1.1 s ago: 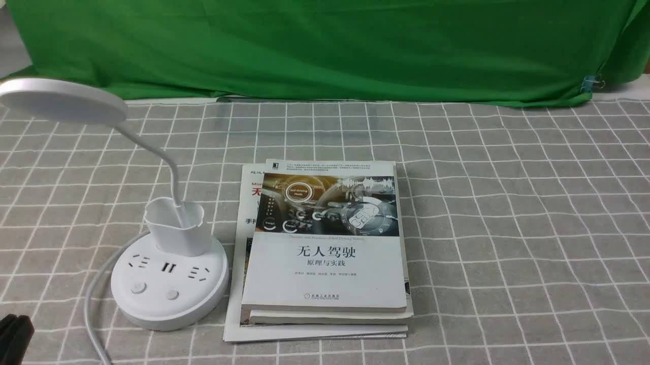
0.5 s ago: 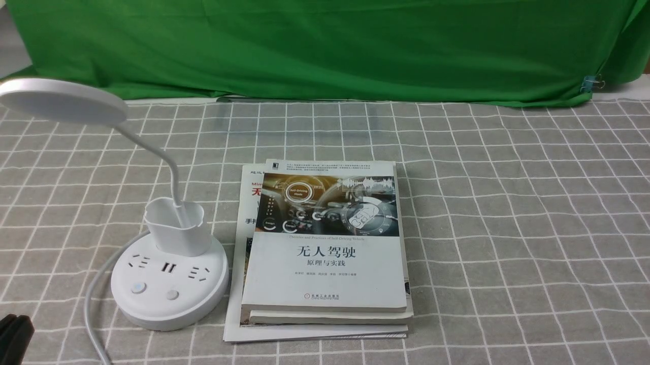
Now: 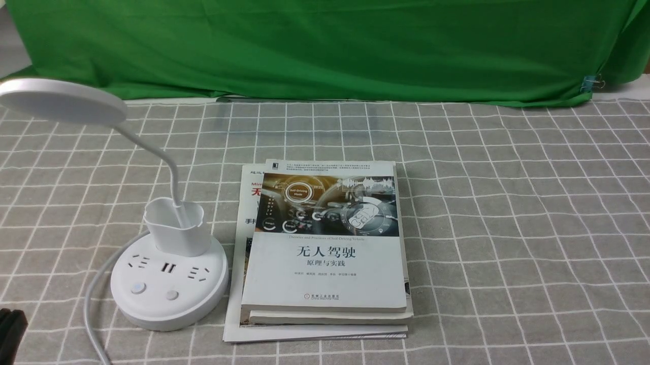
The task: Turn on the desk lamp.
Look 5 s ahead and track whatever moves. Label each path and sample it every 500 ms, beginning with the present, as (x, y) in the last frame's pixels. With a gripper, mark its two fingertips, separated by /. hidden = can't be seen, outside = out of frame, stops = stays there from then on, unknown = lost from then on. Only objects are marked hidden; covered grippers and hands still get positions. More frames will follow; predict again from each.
robot's left gripper: (14, 320)/(17, 321) outside outside (20, 239)/(23, 238) (141, 288)/(142, 288) (173, 285)/(175, 285) (179, 285)/(181, 286) (179, 289)/(181, 289) (174, 277)/(175, 278) (98, 304)/(100, 305) (24, 286)/(26, 286)

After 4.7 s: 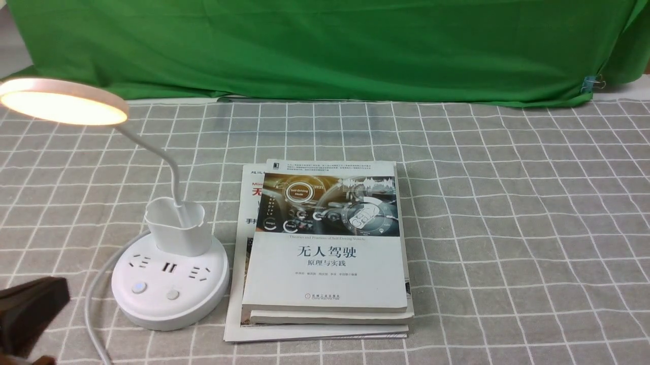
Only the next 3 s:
robot's left gripper: (66, 292)/(68, 293) (23, 285)/(25, 286) (14, 272)/(17, 273) (32, 326)/(35, 326) stops

